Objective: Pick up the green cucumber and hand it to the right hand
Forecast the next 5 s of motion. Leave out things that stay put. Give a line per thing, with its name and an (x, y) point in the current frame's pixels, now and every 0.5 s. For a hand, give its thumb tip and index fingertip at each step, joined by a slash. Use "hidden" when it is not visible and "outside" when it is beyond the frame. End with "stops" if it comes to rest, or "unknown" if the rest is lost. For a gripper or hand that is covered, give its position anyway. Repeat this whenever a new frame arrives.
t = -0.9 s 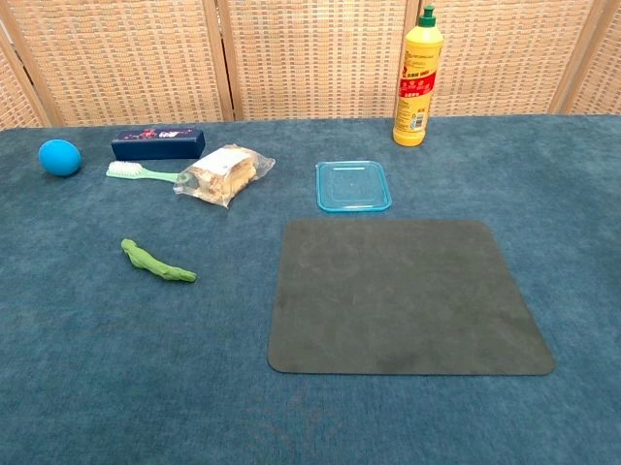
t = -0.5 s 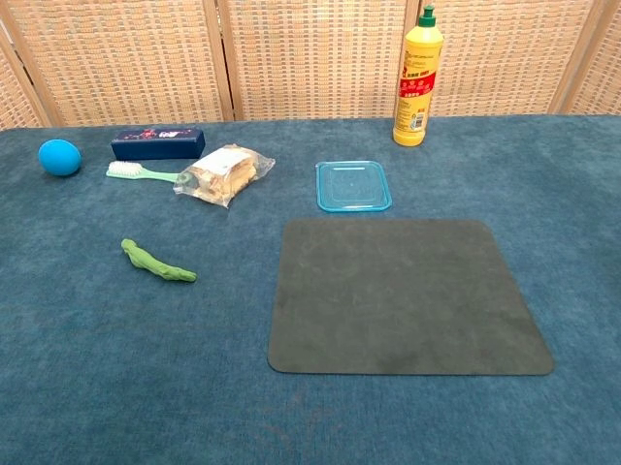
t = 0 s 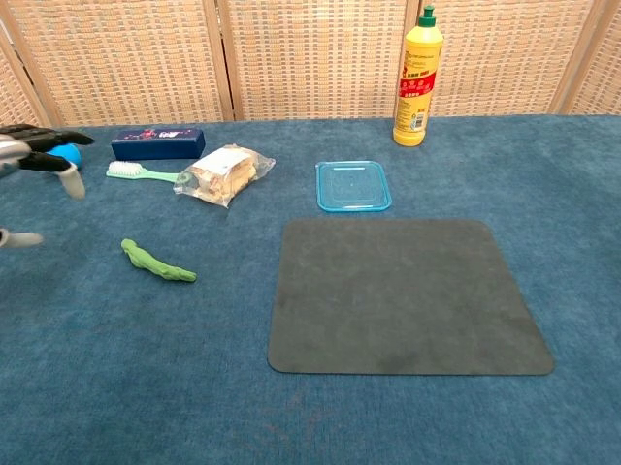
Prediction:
green clay cucumber: (155, 264) (155, 264) (155, 264) (155, 264) (154, 264) (150, 256) (159, 225) (206, 169) (298, 149) (370, 142) (379, 145)
left hand: (41, 238)/(79, 196) (101, 245)/(128, 225) (118, 257)/(143, 238) (122, 259)/(142, 243) (130, 259)/(139, 247) (127, 254)/(132, 241) (135, 235)/(138, 221) (189, 205)/(186, 189) (279, 192)/(273, 176) (349, 186)/(342, 171) (359, 189)/(351, 175)
right hand: outside outside outside outside outside outside outside outside outside (496, 159)/(444, 91) (442, 167)/(405, 109)

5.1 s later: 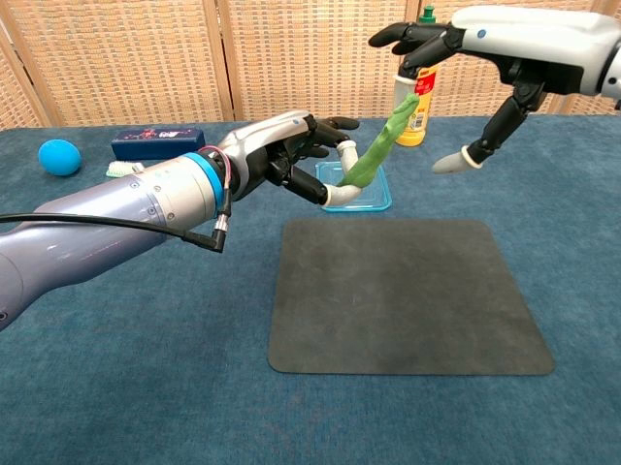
green clay cucumber: (379, 146) (382, 149) (383, 147) (382, 145) (382, 142) (382, 141) (382, 143) (382, 147) (381, 146) (360, 135) (358, 134)
left hand: (360, 190)/(352, 175) (364, 193)/(355, 179) (365, 194)/(356, 179) (365, 193)/(355, 178) (362, 191)/(352, 176) (361, 190)/(351, 176) (361, 192)/(350, 177) (360, 196)/(349, 180) (345, 195)/(335, 182) (276, 183)/(269, 171) (209, 172)/(201, 164)
right hand: (435, 169)/(400, 111) (395, 150)/(367, 108) (391, 152)/(370, 118) (392, 144)/(377, 118) (395, 137)/(383, 114) (394, 136)/(384, 116) (393, 139)/(387, 121) (394, 141)/(388, 126) (406, 133)/(399, 116) (420, 115)/(414, 99) (440, 105)/(435, 90)

